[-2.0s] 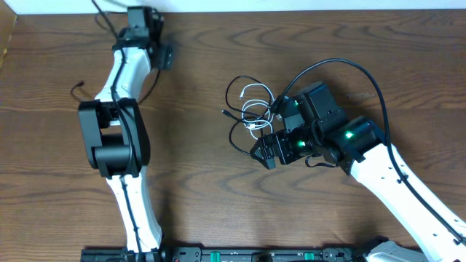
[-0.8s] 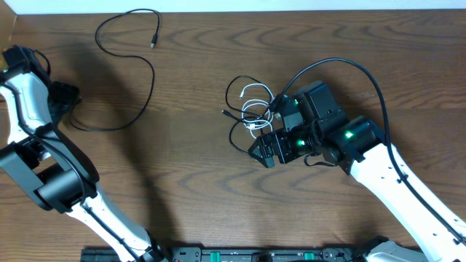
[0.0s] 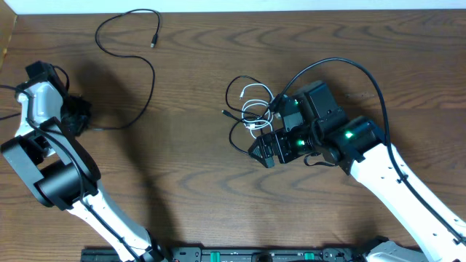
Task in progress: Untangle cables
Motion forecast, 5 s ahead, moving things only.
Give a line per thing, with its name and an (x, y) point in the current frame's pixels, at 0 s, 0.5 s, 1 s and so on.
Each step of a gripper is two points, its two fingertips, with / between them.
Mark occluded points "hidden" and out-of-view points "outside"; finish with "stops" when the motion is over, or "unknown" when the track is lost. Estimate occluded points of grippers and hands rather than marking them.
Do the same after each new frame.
long black cable: (122, 74) (116, 48) (123, 61) (121, 65) stops
short black cable: (248, 118) (248, 118) (248, 118) (248, 118) (248, 118) (248, 118) (248, 118) (249, 117) (249, 109) (258, 99) (275, 90)
white cable: (257, 112) (257, 112) (257, 112) (257, 112) (257, 112) (257, 112) (258, 112) (258, 111) (257, 108) (259, 116) (263, 127)
robot's left gripper: (83, 128)/(84, 126) (57, 39)/(58, 37) (94, 67)/(120, 51) (134, 70)/(158, 51) (207, 123)/(237, 117) (222, 124)/(249, 121) (222, 125)/(241, 124) (223, 131)/(240, 130) (231, 132)/(232, 132) (254, 83)/(255, 83) (266, 70)/(267, 70)
robot's right gripper: (250, 151)/(279, 140) (250, 152)/(279, 141) (250, 152)/(279, 142) (276, 138)/(309, 139) (309, 141)/(343, 151) (300, 146)/(331, 156) (300, 145)/(330, 155) (298, 145)/(328, 155) (296, 145)/(325, 156) (284, 146)/(311, 154) (266, 125)/(285, 132)

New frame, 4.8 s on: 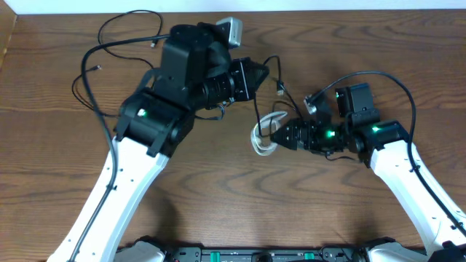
short black cable: (274, 98) (277, 79) (258, 90) (245, 95) (231, 99) (227, 101) (227, 103) (226, 104) (227, 111) (235, 130) (245, 141)
white cable: (266, 134) (260, 116) (274, 164) (269, 171) (265, 179) (264, 180) (264, 180) (264, 180) (264, 180) (263, 180) (260, 180)
robot's left gripper: (266, 69)/(267, 69) (272, 49)/(273, 49) (234, 46)/(234, 46) (195, 43)/(195, 43) (204, 34)/(204, 33) (204, 34)/(204, 33) (204, 34)/(204, 33) (204, 34)/(204, 32) (205, 36)/(205, 35) (169, 61)/(170, 46) (147, 89)/(161, 70)
robot's right gripper: (271, 136)/(293, 142) (274, 134)/(300, 144) (290, 135)/(319, 148) (261, 126)/(277, 121) (231, 141)/(239, 121) (223, 135)/(228, 124) (220, 135)/(234, 115) (211, 137)/(228, 110) (214, 121)/(217, 117) (216, 123)/(216, 123) (233, 109)/(233, 109)

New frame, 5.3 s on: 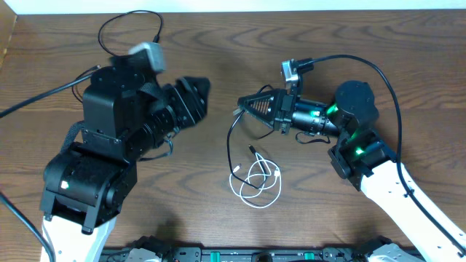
short black cable: (249, 140) (247, 138) (247, 138) (247, 138) (251, 137) (252, 136) (244, 148) (236, 161) stops
robot's left gripper: (189, 90)/(210, 84) (213, 109)/(229, 111) (236, 113)/(244, 115) (235, 112)/(243, 114) (235, 115)/(243, 117) (239, 113)/(241, 113) (246, 92)/(247, 93) (245, 77)/(246, 78) (177, 129)/(204, 121) (182, 124)/(207, 120) (185, 126)/(208, 125)
robot's right gripper: (239, 102)/(239, 102) (240, 95)/(240, 95) (235, 98)/(235, 98) (241, 94)/(241, 94) (241, 94)/(241, 94) (241, 94)/(241, 94) (245, 93)/(246, 102) (257, 107)/(265, 115) (264, 124)/(284, 134) (275, 133)/(300, 146) (277, 132)/(303, 145)

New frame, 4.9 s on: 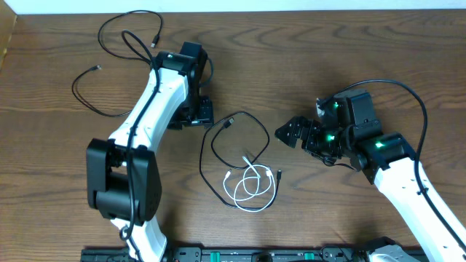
white cable: (250, 186) (250, 186) (250, 186) (250, 186) (250, 186) (250, 186) (250, 186) (250, 186) (250, 186) (248, 170) (276, 143)
robot's left gripper: (183, 128)/(207, 126) (189, 129)/(211, 129) (191, 139)/(210, 139) (201, 139)/(202, 139) (208, 132)/(209, 132) (189, 115)/(210, 113) (181, 129)/(212, 126) (176, 131)/(206, 124) (175, 133)/(205, 125) (174, 135)/(205, 127) (185, 134)/(214, 127)
robot's right gripper: (277, 133)/(302, 146) (279, 131)/(305, 145) (279, 131)/(305, 144) (279, 131)/(305, 145) (280, 131)/(306, 144) (280, 131)/(307, 144) (271, 136)/(299, 144) (247, 169)/(268, 163) (252, 171)/(257, 169) (250, 160)/(250, 160) (303, 114)/(303, 114)

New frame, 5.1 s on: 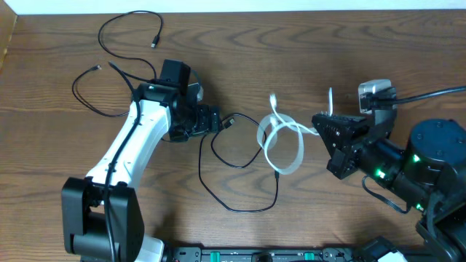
white cable: (287, 135) (264, 157) (242, 179) (226, 184) (221, 165) (218, 164) (216, 168) (215, 171) (216, 170) (218, 168) (217, 154)
robot's left gripper: (194, 133)/(222, 127) (185, 116)/(209, 95) (189, 121)/(202, 90) (209, 129)/(215, 96) (217, 133)/(221, 101) (218, 130)/(221, 105) (219, 123)/(220, 113) (217, 122)/(219, 113) (218, 122)/(219, 113) (218, 118)/(218, 116) (206, 111)/(206, 110)
robot's right gripper: (313, 118)/(313, 118) (283, 128)/(283, 128) (235, 150)/(235, 150) (224, 164)/(224, 164) (221, 139)/(221, 139) (211, 146)/(211, 146) (211, 147)/(211, 147) (211, 147)/(211, 147) (211, 147)/(211, 147) (212, 149)/(212, 149) (227, 156)/(228, 155)

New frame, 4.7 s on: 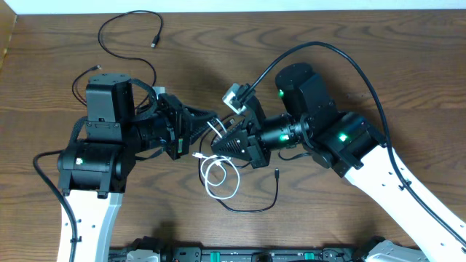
white cable: (219, 167) (216, 145) (219, 138) (210, 138) (207, 138) (207, 136) (207, 135) (210, 135) (214, 137) (209, 137) (205, 138)
robot's left gripper: (214, 116)/(215, 114) (207, 104)/(207, 103) (212, 89)/(212, 87) (214, 90)/(214, 88) (205, 87)/(205, 85) (193, 85)/(192, 83) (194, 88)/(193, 86) stops
robot's right gripper: (214, 150)/(214, 150) (237, 155)/(237, 155) (227, 168)/(240, 156) (220, 174)/(230, 166) (225, 176)/(225, 176) (244, 159)/(244, 159) (260, 122)/(260, 122) (221, 145)/(221, 145) (255, 160)/(255, 160) (248, 149)/(248, 149) (229, 160)/(255, 136)

